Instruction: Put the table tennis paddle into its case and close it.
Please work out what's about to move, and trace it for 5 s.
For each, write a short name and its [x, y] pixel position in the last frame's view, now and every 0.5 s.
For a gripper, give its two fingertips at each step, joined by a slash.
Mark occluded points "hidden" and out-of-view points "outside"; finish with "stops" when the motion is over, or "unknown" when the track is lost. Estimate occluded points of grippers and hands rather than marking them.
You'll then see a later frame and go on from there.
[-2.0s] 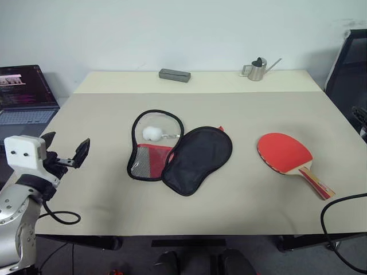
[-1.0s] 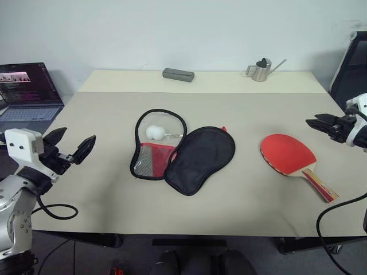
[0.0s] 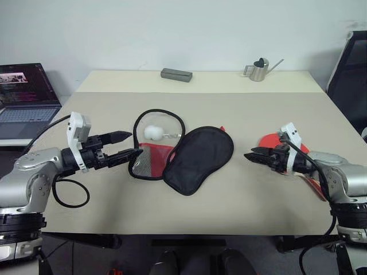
black and red paddle case: [179, 152] [179, 152] [177, 152] [175, 151] [174, 150] [179, 149] [185, 148] [191, 146] stops
left gripper: [132, 134]/[143, 150] [142, 138]/[151, 158] [143, 138]/[151, 158] [143, 138]/[151, 158] [141, 144]/[150, 163] [144, 145]/[154, 165] [148, 145]/[157, 165] [152, 145]/[161, 165] [156, 143]/[164, 164] [163, 142]/[171, 162] [168, 139]/[174, 159]
right gripper: [251, 149]/[244, 155] [237, 156]/[224, 162] [225, 160]/[214, 163] [212, 160]/[202, 159] [212, 157]/[208, 157] [219, 152]/[216, 152] [228, 145]/[225, 145] [237, 137]/[234, 139] [241, 122]/[231, 133] [248, 106]/[234, 119] [259, 132]/[244, 139]

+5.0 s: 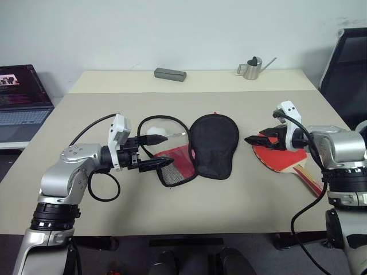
red table tennis paddle: [286, 158] [290, 159] [290, 159] [290, 159] [290, 159] [287, 155] [278, 136] [235, 131] [221, 134] [218, 135] [218, 135]
left gripper: [168, 139]/[174, 159] [183, 139]/[189, 163] [204, 136]/[207, 164] [206, 136]/[210, 164] [205, 136]/[208, 164] [200, 136]/[205, 163] [171, 127]/[181, 150] [156, 123]/[168, 144] stops
right gripper: [259, 132]/[244, 139] [304, 146]/[287, 155] [315, 161]/[298, 171] [312, 166]/[296, 176] [309, 167]/[293, 177] [304, 167]/[296, 172] [293, 148]/[284, 152] [251, 144]/[243, 148] [236, 145]/[229, 150] [232, 144]/[224, 149] [231, 144]/[224, 149]

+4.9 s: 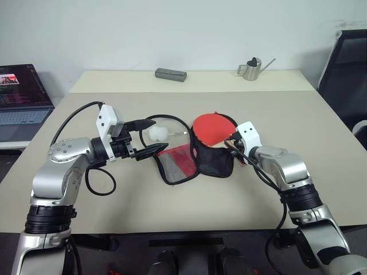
red table tennis paddle: [218, 135] [218, 135] [218, 136] [218, 137] [218, 137] [215, 139] [215, 139] [214, 140] [214, 140] [212, 141] [211, 137]
left gripper: [157, 123]/[169, 144] [157, 123]/[169, 144] [157, 123]/[169, 144] [159, 124]/[170, 146] [170, 132]/[178, 156] [171, 133]/[178, 158] [165, 133]/[173, 156] [158, 132]/[167, 154] [154, 131]/[164, 154] stops
right gripper: [231, 144]/[224, 149] [231, 143]/[223, 149] [235, 138]/[221, 147] [254, 139]/[239, 149] [261, 149]/[254, 158] [242, 158]/[241, 163] [234, 152]/[229, 158] [225, 146]/[216, 153] [225, 148]/[215, 155] [222, 155]/[213, 159] [225, 152]/[217, 155]

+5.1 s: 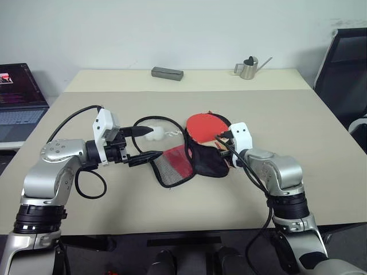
black and red paddle case: [185, 148] [185, 148] [185, 148] [185, 148] [185, 148] [185, 147] [185, 147] [186, 147] [188, 147] [193, 143] [213, 142]
left gripper: [154, 129]/[163, 152] [154, 129]/[164, 151] [154, 128]/[164, 151] [155, 131]/[165, 154] [159, 134]/[167, 158] [160, 136]/[168, 160] [144, 133]/[157, 152] [132, 136]/[148, 151] [127, 139]/[144, 150] [149, 128]/[163, 142] [209, 116]/[222, 130]
right gripper: [226, 151]/[218, 154] [224, 150]/[216, 153] [224, 149]/[210, 152] [237, 148]/[222, 159] [232, 163]/[231, 166] [224, 164]/[222, 167] [227, 147]/[226, 150] [235, 136]/[235, 140] [244, 127]/[244, 131] [259, 115]/[259, 119] [270, 113]/[270, 117]

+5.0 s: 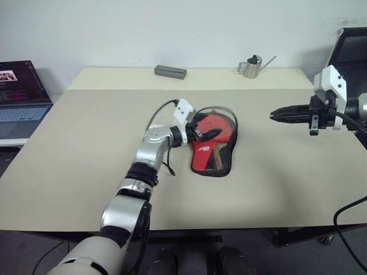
black and red paddle case: [213, 142] [212, 142] [210, 142] [210, 142] [209, 142] [206, 142] [204, 142] [206, 147] [207, 164] [206, 175] [210, 177]
red table tennis paddle: [213, 137] [212, 137] [210, 137] [210, 137] [209, 137] [206, 137] [204, 138] [206, 144] [207, 159] [206, 169] [210, 171]
white zipper pull charm: [157, 131] [157, 131] [156, 132] [156, 132] [155, 132] [152, 132] [151, 132] [152, 132] [158, 132] [162, 134] [167, 135]
left gripper: [209, 116]/[222, 130] [190, 119]/[202, 135] [171, 123]/[183, 139] [167, 123]/[178, 140] [167, 122]/[178, 140] [166, 123]/[177, 141] [162, 131]/[172, 149] [158, 156]/[164, 179] [164, 171]/[166, 198] [164, 179]/[165, 206] [164, 179]/[165, 206]
right gripper: [270, 113]/[270, 117] [258, 125]/[251, 133] [247, 137]/[233, 148] [238, 145]/[221, 149] [232, 149]/[216, 150] [225, 150]/[213, 149] [217, 152]/[211, 151] [216, 158]/[214, 156] [219, 174]/[217, 173] [217, 185]/[215, 183] [222, 188]/[219, 186]

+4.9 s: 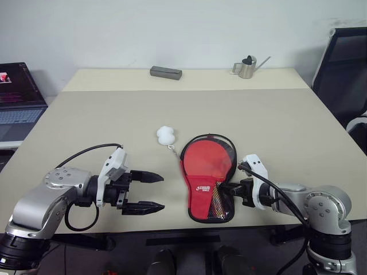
left gripper: [164, 179]/[165, 206] [165, 178]/[166, 205] [167, 178]/[168, 205] [170, 175]/[172, 202] [165, 159]/[172, 180] [157, 143]/[169, 161] [157, 130]/[171, 145] [161, 120]/[176, 132] [165, 127]/[178, 137] [168, 132]/[178, 141] [170, 137]/[177, 144]
right gripper: [221, 188]/[218, 186] [225, 189]/[222, 187] [227, 190]/[224, 187] [252, 182]/[239, 184] [232, 157]/[219, 169] [215, 150]/[204, 168] [214, 156]/[203, 172] [211, 155]/[199, 170] [210, 154]/[198, 169] stops

